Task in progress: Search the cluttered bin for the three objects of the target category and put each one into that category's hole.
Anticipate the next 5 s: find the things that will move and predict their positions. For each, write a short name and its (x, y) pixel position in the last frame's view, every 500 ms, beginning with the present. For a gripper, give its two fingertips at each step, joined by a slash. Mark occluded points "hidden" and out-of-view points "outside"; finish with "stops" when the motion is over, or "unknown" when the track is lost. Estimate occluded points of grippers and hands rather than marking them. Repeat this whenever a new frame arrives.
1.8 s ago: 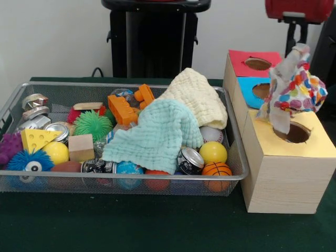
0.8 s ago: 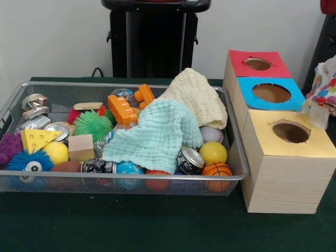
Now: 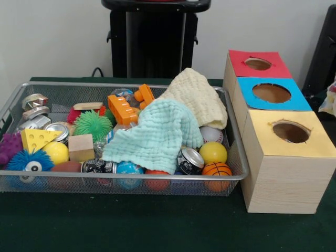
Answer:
crumpled polka-dot paper napkin: (333, 100) (333, 119) (331, 137) (308, 153) (298, 150) (299, 133) (302, 121) (304, 122) (302, 125) (298, 126) (296, 127)
gripper: outside outside outside (298, 126)/(298, 126) (288, 126)/(288, 126) (299, 113)/(299, 113) (300, 108)/(300, 108) (314, 113)/(297, 107) (320, 117)/(300, 111) (312, 106)/(291, 99) (295, 86)/(275, 78)

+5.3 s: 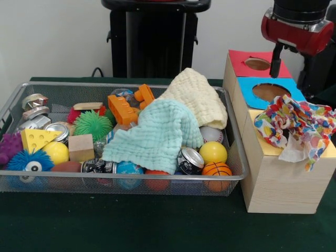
crumpled polka-dot paper napkin: (296, 128) (296, 128) (296, 128) (296, 128) (296, 129) (297, 130) (296, 129) (294, 133) (291, 139) (288, 137) (288, 135)
gripper: (292, 86)/(272, 78) (282, 85)/(282, 85) (290, 89)/(290, 89) (283, 91)/(283, 91) (281, 97)/(281, 97) (289, 109)/(289, 109) (296, 116)/(296, 116) (298, 126)/(298, 126) (282, 146)/(282, 146) (271, 150)/(271, 150) (273, 146)/(273, 146)

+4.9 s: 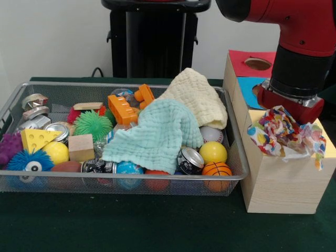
gripper: (272, 147)/(272, 147) (273, 143)/(273, 143) (280, 142)/(280, 142) (282, 126)/(282, 126) (282, 107)/(282, 107) (283, 89)/(283, 89) (294, 56)/(294, 56) (297, 45)/(297, 45) (283, 67)/(283, 67) (264, 92)/(264, 92) (261, 104)/(261, 104)

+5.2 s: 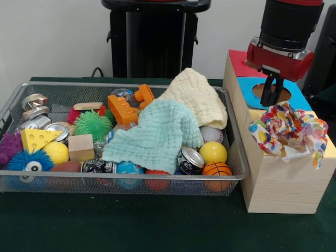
gripper: (262, 106)/(262, 106) (265, 108)/(265, 108) (265, 100)/(265, 100) (266, 82)/(266, 82) (279, 96)/(279, 96) (277, 119)/(277, 119) (266, 127)/(266, 127) (265, 124)/(265, 124) (262, 120)/(262, 120) (260, 117)/(260, 117) (273, 120)/(273, 120)

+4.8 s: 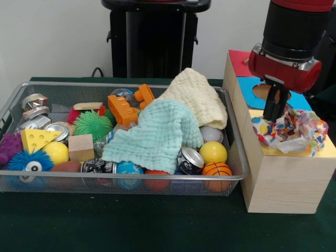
crumpled polka-dot paper napkin: (291, 130) (303, 130) (307, 118) (291, 132) stops
gripper: (266, 118)/(266, 118) (293, 118)/(293, 118) (324, 111)/(324, 111) (333, 102)/(333, 102) (323, 73)/(323, 73) (283, 42)/(283, 42) (241, 56)/(241, 56) (243, 82)/(243, 82) (272, 98)/(272, 98) (273, 111)/(273, 111) (271, 109)/(271, 109)

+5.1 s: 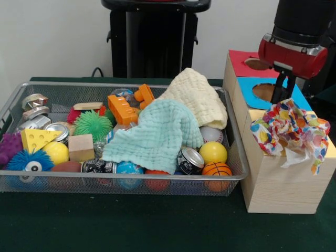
gripper: (272, 106)/(272, 106) (282, 90)/(282, 90) (286, 92)/(286, 92) (292, 92)/(292, 92) (289, 91)/(289, 91) (275, 99)/(275, 99) (270, 110)/(270, 110) (266, 128)/(266, 128) (261, 141)/(261, 141) (269, 136)/(269, 136) (285, 126)/(285, 126)

